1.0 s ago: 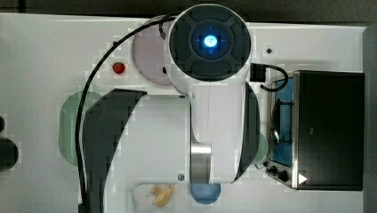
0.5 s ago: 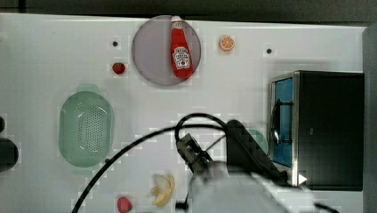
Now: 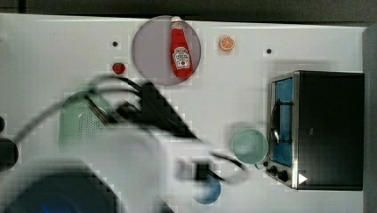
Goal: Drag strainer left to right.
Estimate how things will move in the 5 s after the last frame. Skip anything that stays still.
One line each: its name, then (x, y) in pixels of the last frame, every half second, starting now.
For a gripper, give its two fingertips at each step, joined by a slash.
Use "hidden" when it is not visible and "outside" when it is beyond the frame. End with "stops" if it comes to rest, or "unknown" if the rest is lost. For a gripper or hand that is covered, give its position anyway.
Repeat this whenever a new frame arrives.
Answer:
green oval strainer: (87, 129) (87, 129) (87, 129) (87, 129) (90, 129) (102, 128) (123, 126) (150, 127) (170, 128) (186, 128) (199, 128)
gripper: (165, 155)/(135, 117) (86, 153)/(75, 123) (68, 150)/(60, 122) (92, 141)/(89, 116) (108, 141)/(107, 118) (121, 137)/(122, 114) (140, 134)/(142, 110) (167, 140)/(169, 117) (185, 139)/(186, 116) (202, 140)/(203, 118) (217, 141)/(219, 118)

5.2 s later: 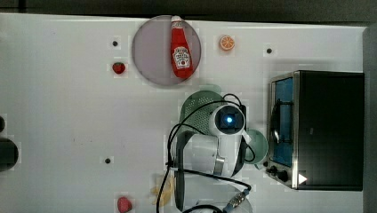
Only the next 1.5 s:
gripper: (219, 142)/(220, 118) (210, 142)/(199, 118) (231, 128)/(207, 94) (240, 146)/(211, 107)

